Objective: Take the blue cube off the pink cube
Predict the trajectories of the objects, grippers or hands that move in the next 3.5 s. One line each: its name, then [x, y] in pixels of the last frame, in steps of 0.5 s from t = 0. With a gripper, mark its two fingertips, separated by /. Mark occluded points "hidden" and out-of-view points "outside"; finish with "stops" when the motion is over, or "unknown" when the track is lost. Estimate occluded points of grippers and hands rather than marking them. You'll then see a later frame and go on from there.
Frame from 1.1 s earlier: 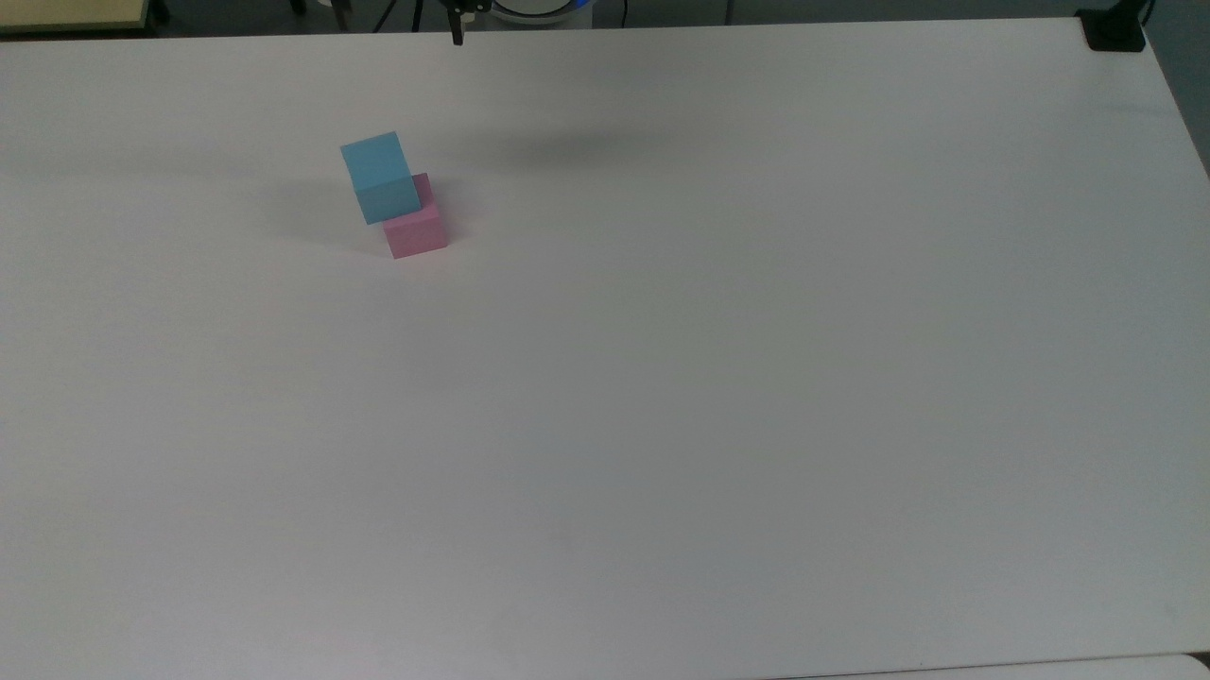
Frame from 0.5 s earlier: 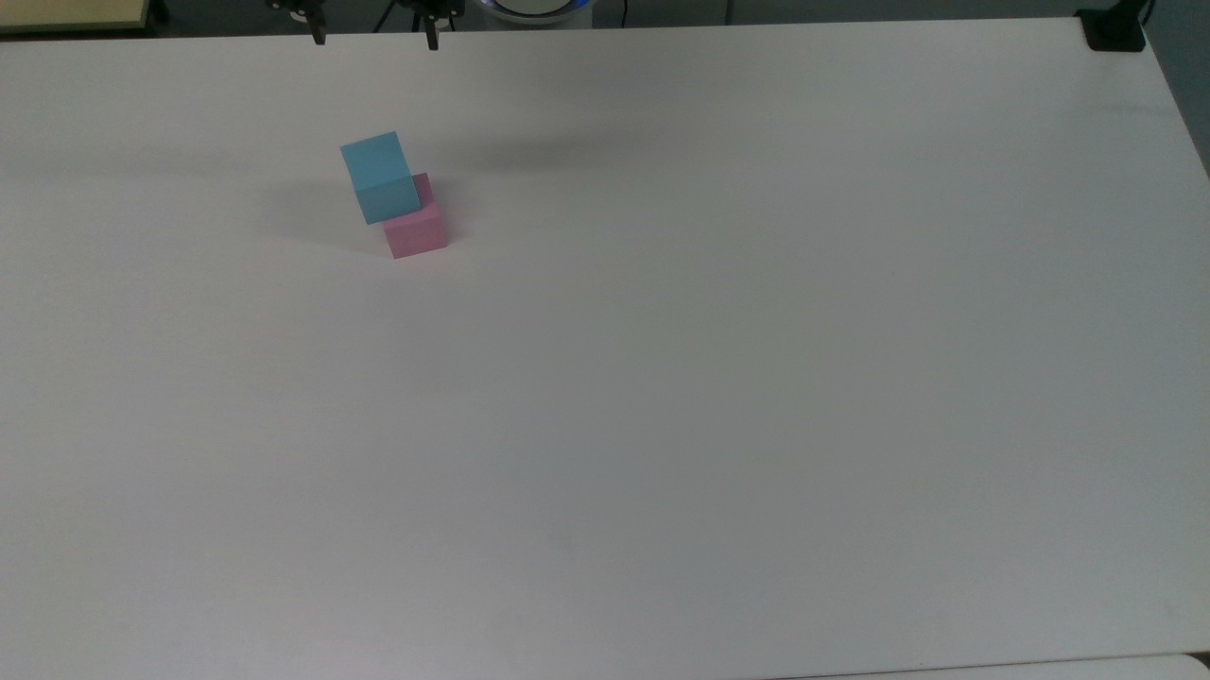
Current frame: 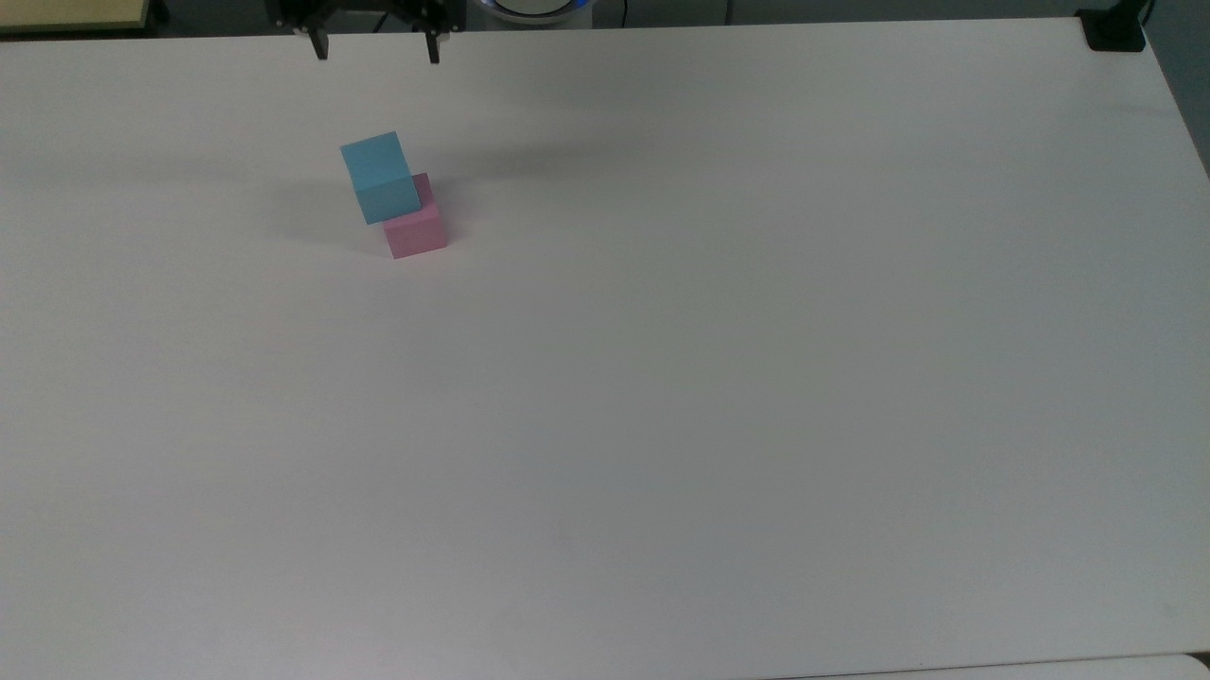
blue cube: [382, 178] [382, 178] [387, 176] [341, 187] [275, 231] [251, 341] stops
gripper: [327, 52]/[429, 55] [303, 135]/[396, 127] [349, 174]/[432, 160] [343, 188]/[395, 181] [255, 241]/[312, 240] [229, 357]/[282, 359] [182, 338]/[275, 349] [295, 106]/[397, 127]

